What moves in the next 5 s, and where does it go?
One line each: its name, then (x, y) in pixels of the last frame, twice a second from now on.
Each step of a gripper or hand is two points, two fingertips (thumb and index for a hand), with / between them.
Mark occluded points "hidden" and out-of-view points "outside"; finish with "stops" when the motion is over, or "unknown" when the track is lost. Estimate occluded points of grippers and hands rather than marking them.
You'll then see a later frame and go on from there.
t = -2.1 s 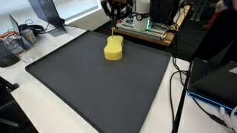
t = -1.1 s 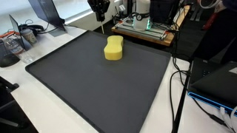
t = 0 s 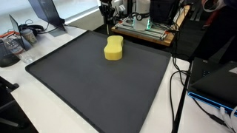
thin wooden stick: (108, 28) (109, 33) (110, 37) (110, 38) (110, 39) (110, 39) (110, 38) (114, 31) (119, 25) (122, 17) (121, 14)
human hand: (211, 1)/(204, 5) (218, 3)/(211, 8) (223, 5)/(215, 11) (221, 6)/(213, 13) (223, 7)/(215, 13) (224, 6)/(215, 12) (224, 5)/(216, 11) (223, 5)/(217, 10) (222, 5)/(218, 9) (221, 5)/(219, 9) (219, 5)/(217, 9)
gripper: (107, 23)/(108, 24) (108, 29)/(108, 29) (109, 35)/(110, 36) (109, 37)/(110, 38) (109, 37)/(110, 38) (109, 38)/(110, 38) (109, 38)/(109, 38) (110, 36)/(110, 37) (121, 23)/(122, 24) (124, 9)/(125, 10) (122, 9)/(123, 11)

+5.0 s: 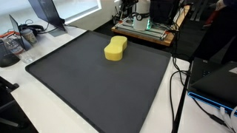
thin wooden stick: (121, 14) (109, 16) (107, 23) (106, 30) (106, 33) (105, 32) (104, 30) (107, 26) (109, 25) (110, 26) (106, 25)
human hand: (219, 5)/(217, 9) (219, 4)/(216, 9) (221, 4)/(215, 10) (223, 4)/(215, 10) (215, 3)/(207, 8) (206, 2)/(199, 4) outside outside outside (217, 2)/(209, 8) (227, 6)/(219, 13)
gripper: (122, 9)/(123, 11) (108, 10)/(110, 11) (102, 16)/(103, 17) (104, 26)/(105, 26) (105, 29)/(105, 29) (105, 29)/(105, 29) (102, 26)/(102, 25) (107, 23)/(107, 22) (107, 20)/(107, 20) (108, 22)/(109, 22) (104, 20)/(104, 20)

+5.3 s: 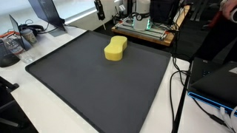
thin wooden stick: (103, 24) (105, 28) (103, 33) (103, 36) (105, 39) (111, 45) (121, 51) (133, 49) (140, 39) (141, 26) (142, 18)
human hand: (232, 8)/(225, 15) outside outside outside outside (226, 5)/(224, 9) (224, 4)/(222, 9) outside outside (215, 4)/(212, 9) (212, 4)/(210, 9)
gripper: (102, 19)/(102, 20) (103, 23)/(103, 24) (101, 28)/(101, 29) (101, 32)/(102, 34) (103, 34)/(104, 36) (112, 42)/(113, 44) (123, 48)/(124, 50) (137, 47)/(138, 49) (144, 35)/(146, 37) (146, 22)/(147, 24) (140, 5)/(142, 6)

